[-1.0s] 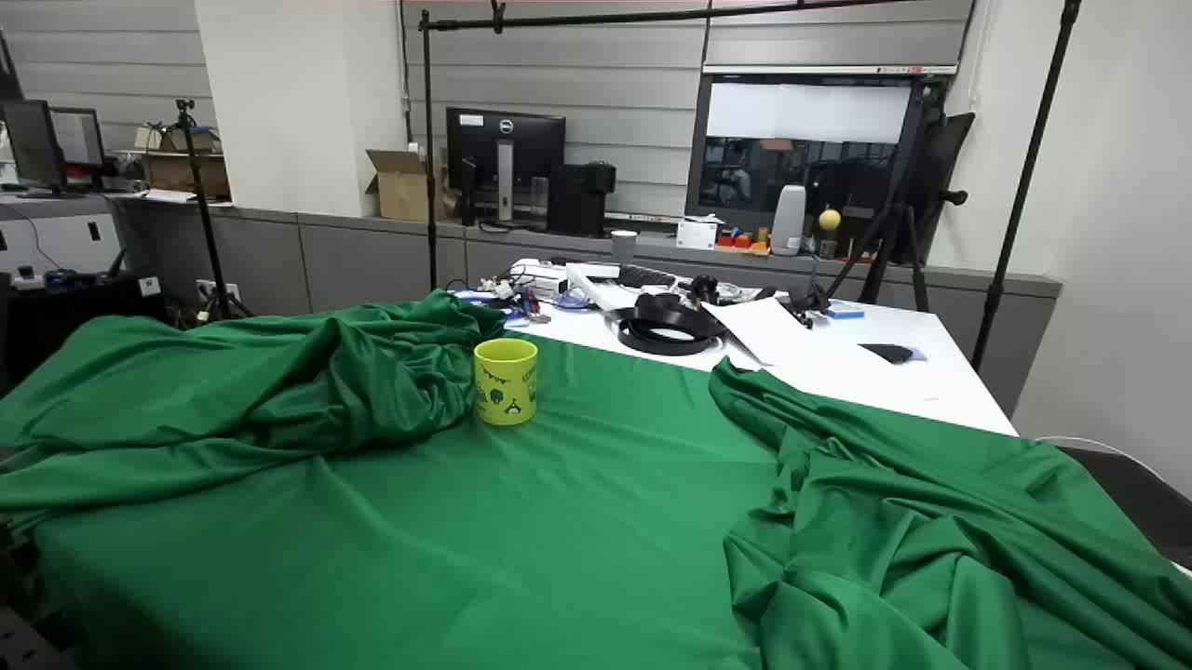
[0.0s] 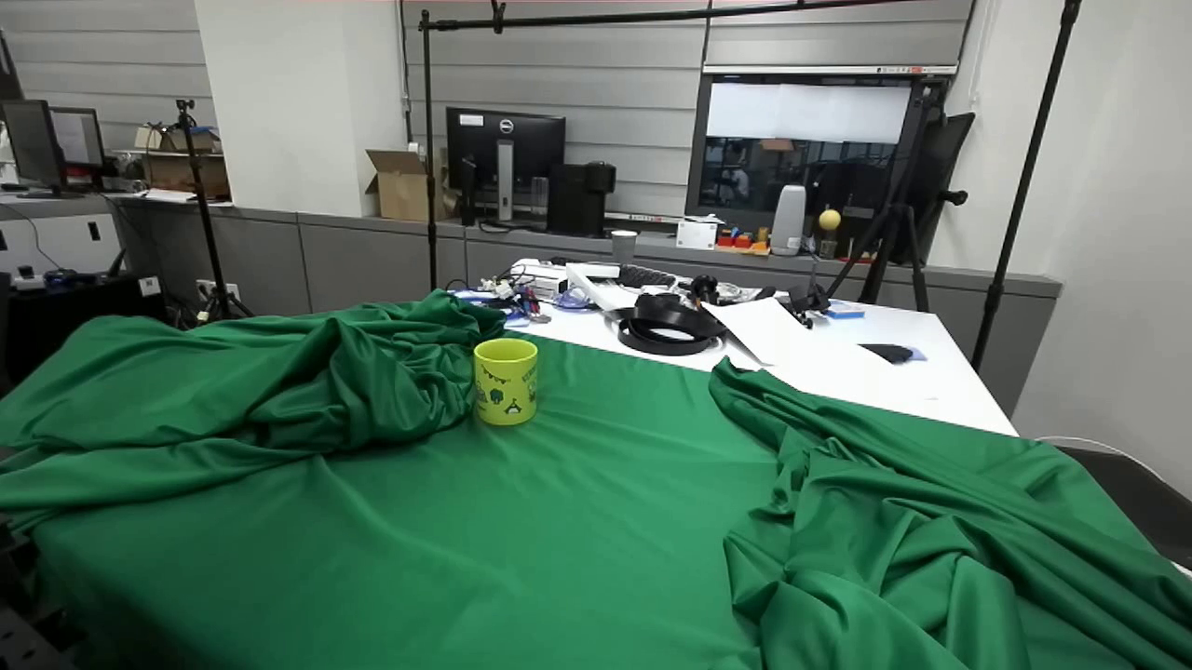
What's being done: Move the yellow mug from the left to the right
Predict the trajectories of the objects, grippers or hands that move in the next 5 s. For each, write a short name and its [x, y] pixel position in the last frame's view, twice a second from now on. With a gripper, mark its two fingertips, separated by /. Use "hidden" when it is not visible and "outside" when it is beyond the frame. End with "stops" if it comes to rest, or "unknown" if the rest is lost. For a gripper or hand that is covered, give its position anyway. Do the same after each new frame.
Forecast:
yellow mug: [505, 381] [505, 381] [505, 381] [505, 381] [505, 381] [505, 381] [505, 381] [505, 381] [505, 382] [512, 379] [531, 381]
black robot gripper: outside [479, 184]/[583, 175] [479, 221]/[574, 216] [480, 276]/[561, 279] [487, 307]/[557, 315] [496, 327]/[557, 339] [505, 346]/[557, 363] [515, 363]/[543, 374] [523, 377]/[531, 383] [529, 370]/[536, 375] [549, 373]/[556, 378]

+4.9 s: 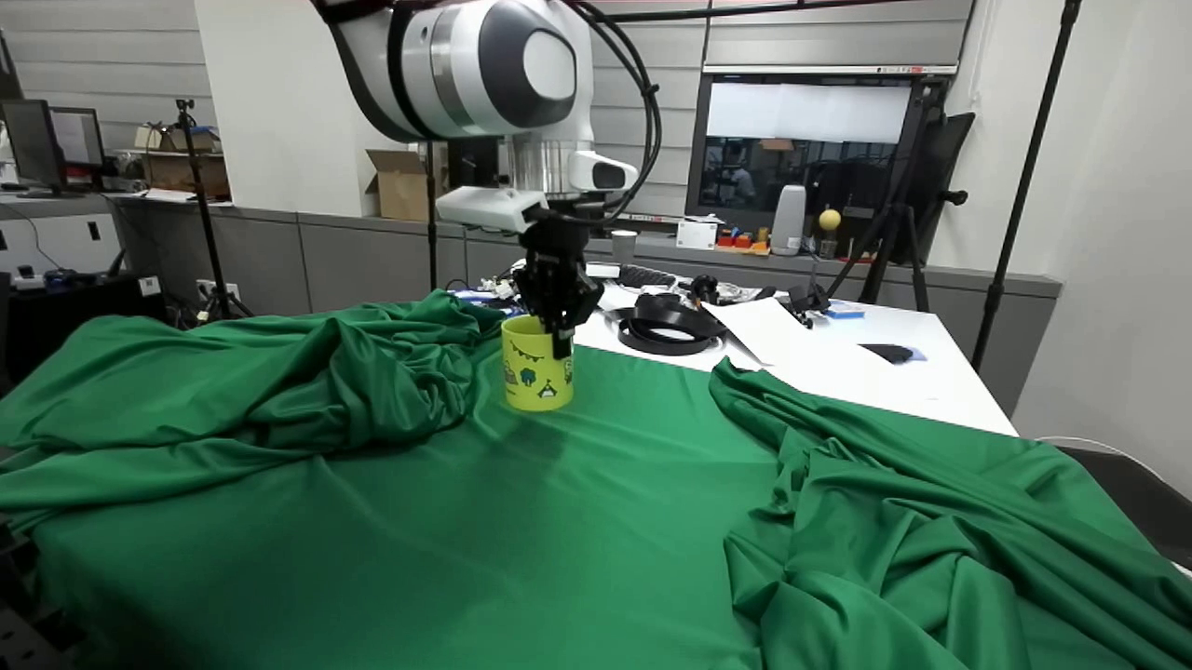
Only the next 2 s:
yellow mug: [538, 363] [510, 431] [509, 443] [510, 450] [510, 456]
black robot gripper: [555, 356]/[563, 359] [532, 422]/[538, 429] [525, 414]/[543, 431] [519, 402]/[550, 428] [514, 393]/[555, 426]

